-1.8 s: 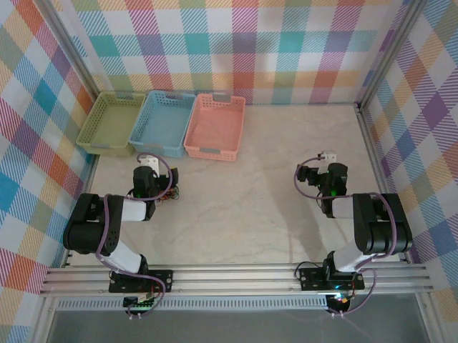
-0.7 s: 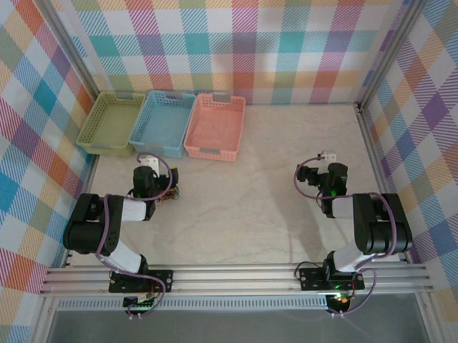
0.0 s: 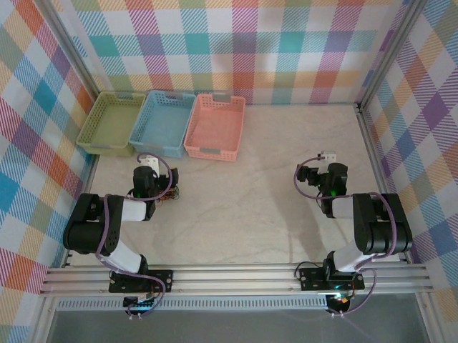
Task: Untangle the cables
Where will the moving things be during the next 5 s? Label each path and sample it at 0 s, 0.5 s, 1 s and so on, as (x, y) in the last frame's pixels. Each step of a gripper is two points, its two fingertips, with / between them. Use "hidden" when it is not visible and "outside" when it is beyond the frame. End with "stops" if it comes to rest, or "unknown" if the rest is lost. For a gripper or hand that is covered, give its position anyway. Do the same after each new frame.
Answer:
green plastic basket: (114, 123) (114, 123) (114, 123) (114, 123) (114, 123) (120, 124) (138, 127) (161, 130) (181, 132) (191, 127) (192, 126)
blue plastic basket: (163, 123) (163, 123) (163, 123) (163, 123) (163, 123) (170, 123) (189, 124) (213, 125) (233, 128) (242, 133) (244, 131)
pink plastic basket: (215, 126) (215, 126) (215, 126) (215, 126) (215, 126) (222, 126) (242, 124) (264, 121) (284, 121) (300, 124) (304, 125)
robot's left gripper: (148, 170)/(171, 168) (132, 165)/(157, 159) (120, 138)/(141, 123) (118, 131)/(138, 119) (126, 126)/(143, 116) (138, 126)/(150, 119) (166, 127)/(177, 122) (190, 133)/(202, 129) (205, 134)/(212, 133) (218, 134)/(220, 134) (217, 132)/(219, 132)

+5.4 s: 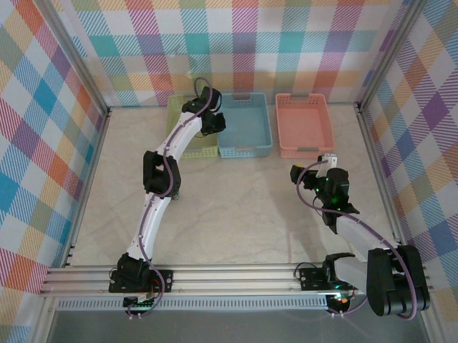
tangled multicoloured cable bundle: (165, 193) (165, 193) (165, 193) (166, 193) (174, 193) (193, 192) hidden (205, 192) (219, 193) (237, 193) (238, 193)
thin black cable: (165, 193) (165, 193) (165, 193) (166, 193) (168, 193) hidden hidden (205, 191) (207, 191) hidden (238, 194)
robot's left gripper: (219, 129)/(220, 129) (216, 131)/(229, 129) (179, 127)/(198, 122) (140, 196)/(162, 183) (164, 194)/(179, 184) (225, 196)/(235, 194) (225, 189)/(246, 189) (180, 189)/(202, 182) (219, 194)/(231, 193) (235, 195)/(253, 196) (211, 180)/(227, 178)

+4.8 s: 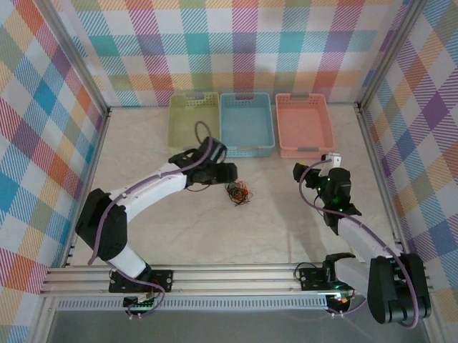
robot's left gripper: (217, 177)/(233, 175) (216, 181)/(231, 180) (222, 187)/(234, 185) (229, 192)/(237, 190) (232, 191)/(234, 190) stops
robot's right gripper: (299, 163)/(322, 165) (269, 155)/(284, 151) (252, 176)/(262, 174) (245, 182)/(254, 180) (241, 183)/(247, 181) (241, 186)/(246, 184) (242, 188)/(247, 186) (242, 186)/(247, 184) (237, 189)/(241, 187) stops

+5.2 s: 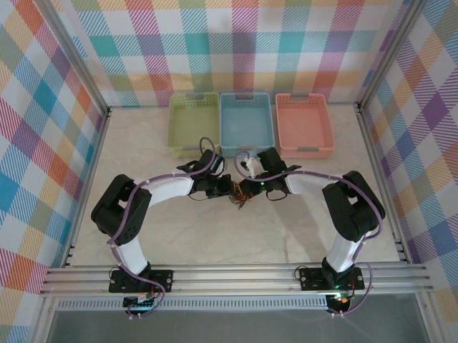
tangled multicoloured cable bundle: (240, 194) (241, 192) (242, 191) (242, 190) (241, 190) (241, 189) (237, 189) (228, 188) (218, 186) stops
thin black cable: (241, 194) (247, 192) (252, 189) (258, 188) (265, 187) (272, 186) (273, 185) (269, 185) (266, 186) stops
robot's left gripper: (231, 191)/(232, 190) (230, 190)/(231, 190) (230, 190)/(231, 189) (229, 190)/(231, 189) (229, 189)/(230, 189) (226, 190)/(227, 190) (220, 190)/(221, 190) (212, 186)/(212, 186) (203, 184)/(203, 184) stops
robot's right gripper: (240, 189)/(240, 189) (250, 184)/(251, 184) (262, 178)/(263, 178) (279, 173)/(279, 173) (299, 173)/(299, 174) (314, 176)/(314, 176) (318, 177)/(318, 178) (319, 179)/(320, 179) (324, 182)/(325, 182) (324, 182)/(324, 182) (303, 173)/(313, 177)

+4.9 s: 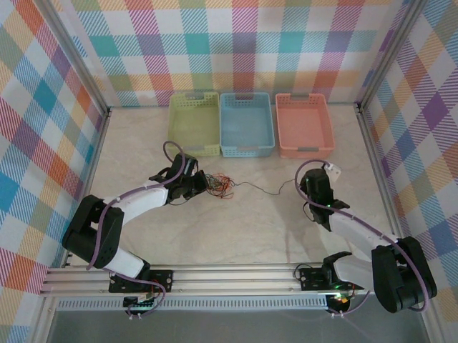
thin black cable: (264, 188) (264, 188) (264, 188) (264, 187) (265, 185) (267, 183) (271, 181) (280, 180) (294, 182) (284, 178) (270, 150)
robot's right gripper: (310, 175)/(319, 180) (255, 168)/(265, 167) (244, 180)/(254, 176) (245, 186)/(253, 182) (252, 182)/(253, 181) (269, 176)/(270, 176) (284, 174)/(285, 174) (305, 177)/(305, 177) (304, 175)/(305, 175) (291, 168)/(292, 168) (276, 135)/(277, 135)

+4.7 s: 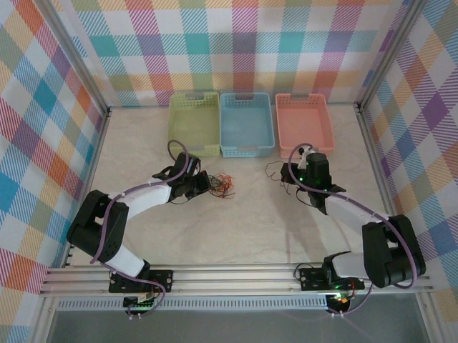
thin black cable: (280, 176) (264, 133) (248, 101) (237, 112) (240, 121) (242, 129) stops
robot's right gripper: (282, 167)/(283, 167) (276, 108)/(276, 108) (252, 64)/(252, 64) (248, 85)/(251, 87) (248, 125)/(256, 126) (233, 178)/(238, 175) (219, 186)/(225, 180) (218, 185)/(224, 179) (218, 187)/(223, 182) stops

